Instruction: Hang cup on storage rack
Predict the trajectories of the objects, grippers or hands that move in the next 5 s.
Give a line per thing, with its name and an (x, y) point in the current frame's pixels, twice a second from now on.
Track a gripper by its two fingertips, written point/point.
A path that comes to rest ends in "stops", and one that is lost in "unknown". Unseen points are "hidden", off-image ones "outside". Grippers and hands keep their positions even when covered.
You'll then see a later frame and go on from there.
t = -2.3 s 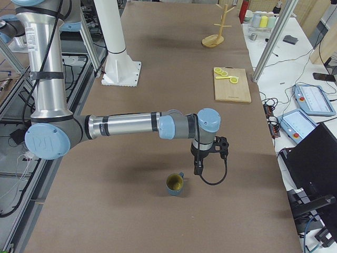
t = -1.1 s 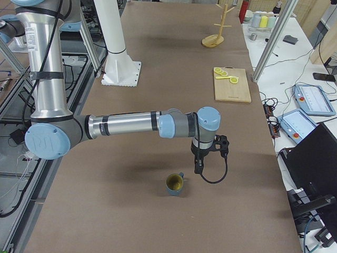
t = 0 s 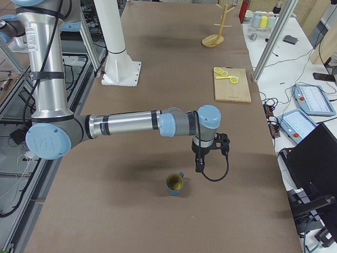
blue cup with yellow interior: (175, 184) (175, 184) (175, 184) (175, 184) (175, 184) (175, 184) (175, 184) (184, 175) (196, 163) (210, 142) (222, 111)
robot's right gripper: (197, 152)/(198, 170) (193, 156)/(195, 173) (180, 169)/(179, 188) (175, 176)/(167, 194) (173, 177)/(164, 194) (172, 177)/(164, 193) (175, 179)/(167, 196) (174, 184)/(169, 193) (183, 173)/(183, 174) (216, 143)/(216, 144) (218, 96)/(218, 96)

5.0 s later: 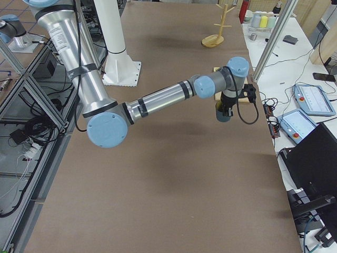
blue cup with yellow interior: (223, 112) (208, 85) (196, 74) (189, 68) stops
robot's left gripper: outside outside outside outside outside outside outside outside (188, 1)/(186, 4) (196, 18)/(191, 21) (204, 37)/(196, 40)
robot's right gripper: (219, 97)/(219, 98) (207, 83)/(208, 83) (199, 72)/(199, 73) (190, 69)/(191, 70) (190, 68)/(190, 68) (191, 68)/(191, 69) (193, 58)/(198, 64) (205, 55)/(210, 66) (215, 71)/(218, 83) (226, 102)/(229, 114) (232, 124)/(234, 137)

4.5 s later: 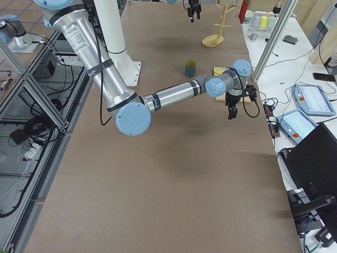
blue cup with yellow interior: (191, 69) (191, 69) (191, 69) (191, 69) (191, 69) (191, 69) (192, 69) (195, 60) (198, 52) (202, 43) (208, 35)
robot's left gripper: (197, 20)/(191, 23) (204, 39)/(196, 42) (199, 50)/(190, 52) (196, 55)/(186, 57) (194, 61)/(184, 63) (194, 62)/(185, 64) (193, 64)/(187, 66) (191, 64)/(189, 65) (192, 57)/(190, 57) (197, 40)/(196, 40) (204, 25)/(204, 25)
robot's right gripper: (227, 105)/(229, 117) (232, 126)/(234, 140) (232, 140)/(236, 156) (232, 142)/(236, 158) (232, 143)/(236, 160) (232, 142)/(236, 159) (233, 141)/(237, 158) (233, 140)/(237, 157) (233, 139)/(237, 156) (231, 138)/(235, 155) (227, 133)/(231, 150)

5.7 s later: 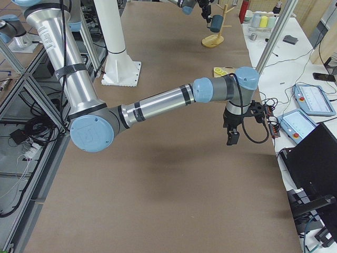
blue cup with yellow interior: (216, 24) (215, 21) (214, 18) (217, 17) (222, 15) (227, 14) (228, 15) (227, 15) stops
robot's left gripper: (208, 24)/(209, 23) (207, 18)/(208, 16) (205, 19)/(207, 16) (208, 20)/(209, 17) (214, 20)/(215, 17) (219, 19)/(220, 16) (219, 20)/(220, 17) (219, 19)/(221, 16) (220, 15)/(221, 13) stops
robot's right gripper: (225, 128)/(229, 144) (225, 123)/(229, 139) (225, 121)/(228, 137) (225, 121)/(228, 137) (225, 121)/(228, 136) (225, 119)/(228, 135) (225, 118)/(228, 133) (225, 116)/(229, 132) (225, 115)/(228, 130) (224, 113)/(227, 128) (224, 113)/(227, 128)

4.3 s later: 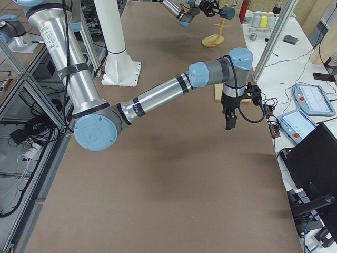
robot's left gripper: (220, 15)/(221, 13) (220, 15)/(221, 13) (220, 15)/(222, 12) (217, 18)/(222, 8) (214, 15)/(219, 4) (207, 9)/outside outside outside outside outside outside
robot's right gripper: (225, 114)/(228, 129) (224, 113)/(227, 128) (224, 113)/(227, 128) (224, 112)/(227, 127) (223, 113)/(226, 128) (222, 113)/(225, 128) (221, 114)/(223, 129) (210, 129)/(211, 145) (193, 156)/(192, 172) (189, 165)/(186, 183) (190, 162)/(187, 180)

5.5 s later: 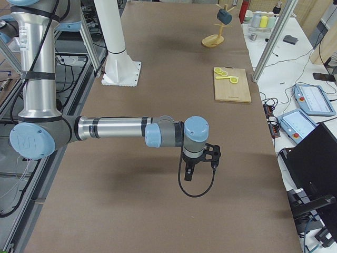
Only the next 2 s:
robot's left gripper: outside outside outside/(196, 1) stops

